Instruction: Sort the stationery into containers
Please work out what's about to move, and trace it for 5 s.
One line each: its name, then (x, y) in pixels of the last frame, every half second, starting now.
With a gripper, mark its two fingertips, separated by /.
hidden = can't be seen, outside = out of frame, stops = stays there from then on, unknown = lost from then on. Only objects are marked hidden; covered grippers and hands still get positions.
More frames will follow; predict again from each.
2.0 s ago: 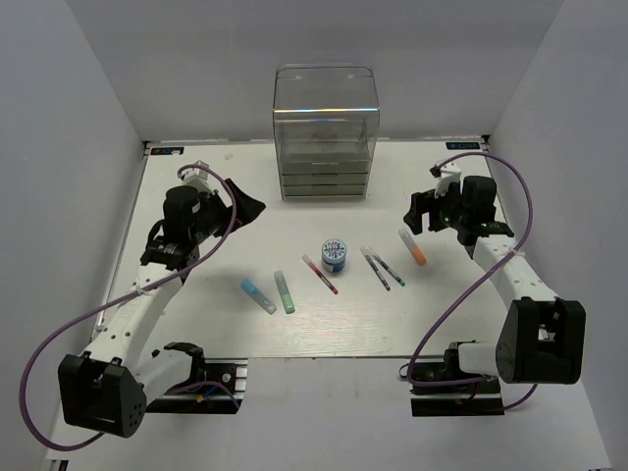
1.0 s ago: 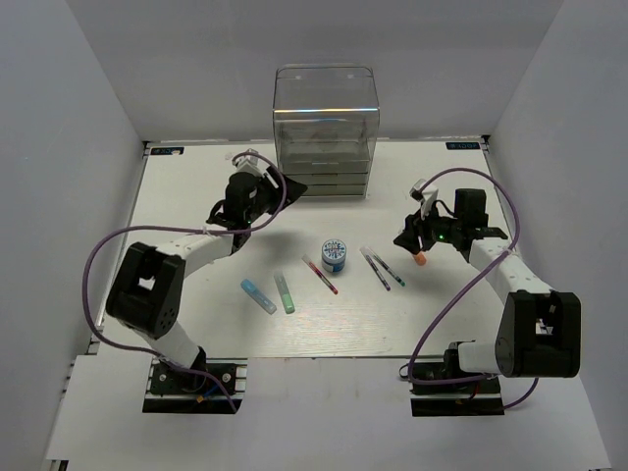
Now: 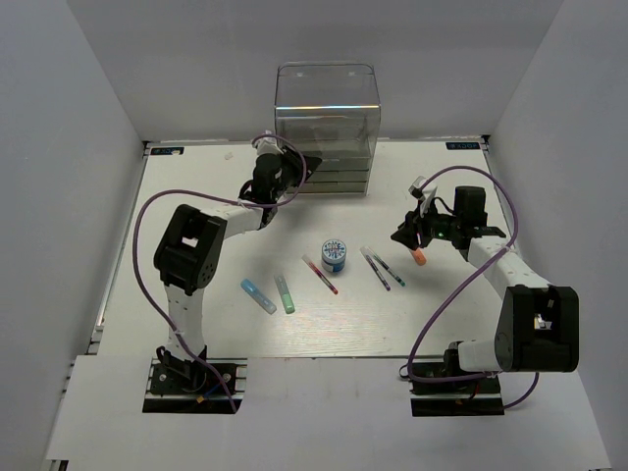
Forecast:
clear plastic drawer organizer: (327, 129) (328, 128) (328, 128) (328, 127) (328, 126) (328, 126) (328, 125) (328, 125) (330, 120) stops
robot's left gripper: (316, 161)/(318, 159) (317, 156)/(317, 156) (315, 160)/(323, 154) (317, 164)/(323, 157) (318, 157)/(320, 154) (317, 156)/(318, 155) (317, 155)/(317, 154) (318, 155)/(318, 154) (319, 149)/(320, 148) (319, 140)/(320, 138) (319, 136)/(320, 134)
robot's right gripper: (391, 235)/(398, 228) (381, 242)/(385, 232) (376, 244)/(381, 233) (376, 244)/(381, 233) (376, 247)/(381, 235) (377, 248)/(381, 237) (377, 250)/(382, 238) (376, 251)/(381, 238) (368, 258)/(373, 233) (352, 261)/(353, 233) (340, 260)/(339, 232)

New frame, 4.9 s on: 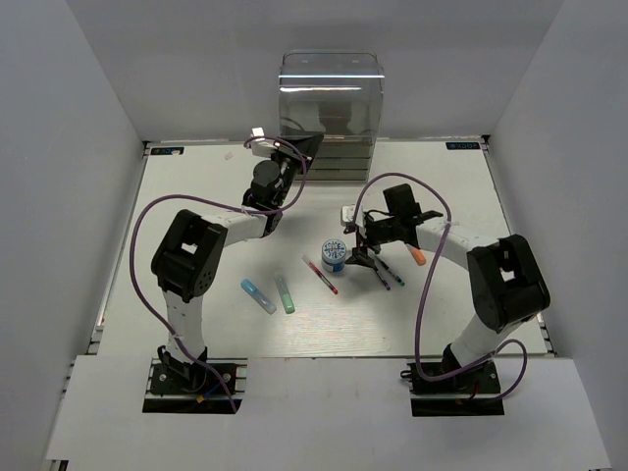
blue jar with patterned lid: (334, 255) (333, 254) (333, 242) (338, 186) (342, 159) (342, 147) (342, 139) (342, 133) stops
robot's left gripper: (319, 136)/(320, 135) (319, 136)/(320, 134) (319, 135)/(319, 133) (319, 135)/(320, 132) (319, 134)/(320, 132) (319, 134)/(320, 132) (319, 131)/(320, 129) (318, 126)/(319, 124) (313, 150)/(314, 148) (319, 147)/(322, 143) (312, 136)/(317, 129)
robot's right gripper: (344, 261)/(344, 233) (334, 265)/(332, 240) (332, 253)/(331, 231) (334, 192)/(341, 169) (337, 171)/(348, 150) (336, 150)/(350, 132) (336, 142)/(352, 125) (336, 141)/(353, 125) stops

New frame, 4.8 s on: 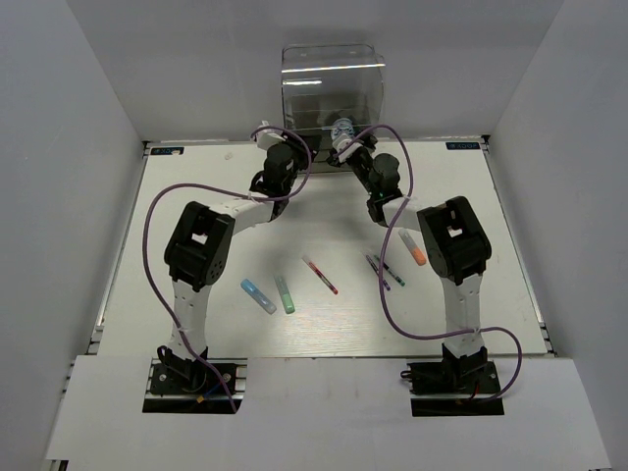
blue jar with patterned lid: (342, 132) (343, 129) (343, 127) (342, 121) (339, 118) (340, 125) stops
robot's left gripper: (314, 141)/(319, 136) (311, 128)/(317, 122) (312, 121)/(317, 115) (314, 107)/(319, 101) (313, 106)/(318, 100) (312, 107)/(317, 101) (312, 109)/(317, 103) (311, 111)/(317, 105) (306, 136)/(312, 130) (312, 159)/(319, 151) (321, 172)/(329, 161)
robot's right gripper: (336, 138)/(353, 123) (337, 134)/(355, 119) (337, 134)/(355, 118) (335, 130)/(353, 115) (332, 123)/(351, 109) (333, 129)/(351, 116) (336, 129)/(355, 118) (329, 146)/(353, 127) (338, 175)/(342, 169) (354, 198)/(362, 188) (366, 200)/(371, 195)

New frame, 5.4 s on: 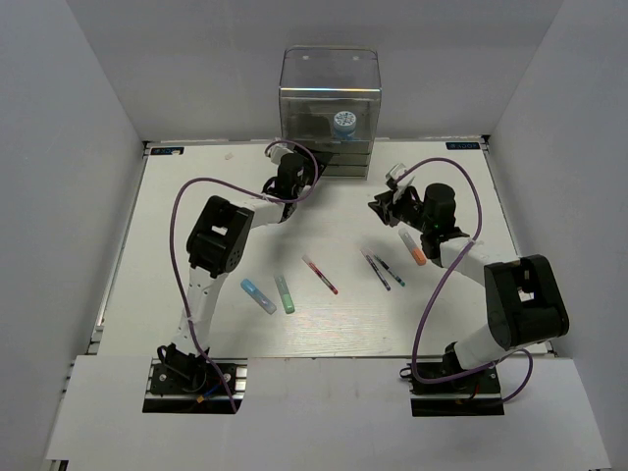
orange highlighter: (412, 247) (412, 247) (412, 247) (412, 247) (412, 247) (412, 247) (412, 247) (411, 246) (401, 238) (361, 189) (324, 162)
robot's left gripper: (323, 164)/(330, 154) (323, 162)/(328, 154) (325, 154)/(325, 153) (319, 166)/(319, 166) (315, 179)/(316, 179) (310, 191)/(319, 177) (297, 195)/(313, 181) (262, 230)/(287, 214) (241, 268)/(266, 248) (236, 295)/(260, 274) (240, 301)/(263, 282)
robot's right gripper: (369, 202)/(374, 197) (371, 208)/(375, 203) (371, 210)/(375, 205) (374, 219)/(384, 209) (382, 228)/(394, 219) (390, 231)/(405, 222) (399, 239)/(412, 233) (402, 247)/(414, 242) (400, 247)/(404, 243) (344, 182)/(346, 175) (318, 158)/(319, 151)

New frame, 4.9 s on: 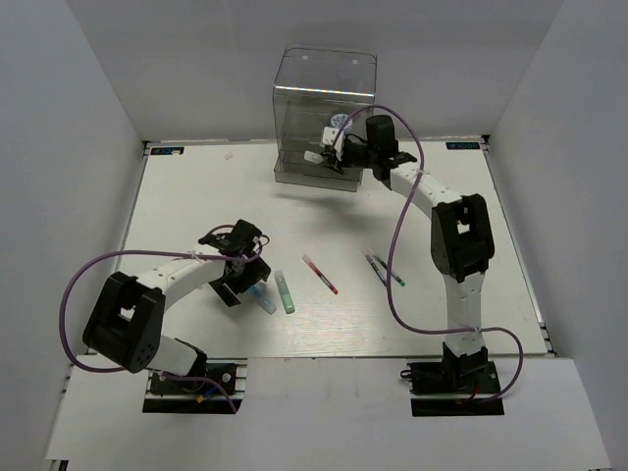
orange highlighter: (325, 161) (322, 169) (320, 177) stops
blue highlighter: (258, 296) (258, 297) (258, 298) (288, 242) (321, 178) (324, 161) (331, 168) stops
robot's left gripper: (239, 301)/(262, 281) (246, 298)/(262, 285) (252, 295)/(258, 290) (281, 221)/(287, 216) (314, 176)/(317, 170) (318, 162)/(320, 154) (319, 170)/(325, 150) (244, 201)/(265, 179) (199, 261)/(220, 239) (199, 269)/(221, 246) (214, 273)/(236, 251)
robot's right gripper: (319, 163)/(321, 156) (316, 162)/(319, 151) (331, 185)/(342, 156) (354, 234)/(354, 234) (359, 244)/(359, 242) (359, 252)/(363, 244) (354, 265)/(360, 246) (314, 282)/(316, 270) (273, 290)/(283, 274) (279, 289)/(287, 280) (305, 270)/(308, 263)

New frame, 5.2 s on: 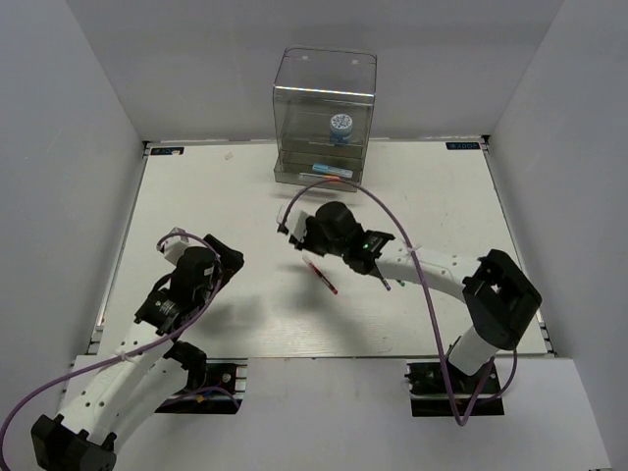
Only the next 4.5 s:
orange highlighter: (320, 177) hidden (320, 177) (320, 177) (320, 177) (320, 176) (321, 173) hidden hidden (325, 162)
robot's left gripper: (218, 275)/(239, 254) (224, 276)/(245, 256) (229, 276)/(250, 257) (233, 276)/(255, 257) (238, 273)/(259, 254) (238, 272)/(260, 253) (239, 272)/(261, 253) (247, 266)/(269, 248) (278, 226)/(289, 216) (310, 199)/(313, 193)
robot's right gripper: (301, 237)/(304, 230) (317, 164)/(319, 157) (312, 174)/(313, 168) (318, 171)/(321, 155) (317, 171)/(317, 171) (314, 180)/(314, 180) (320, 176)/(320, 176) (329, 166)/(329, 166) (331, 194)/(338, 177) (358, 212)/(360, 209)

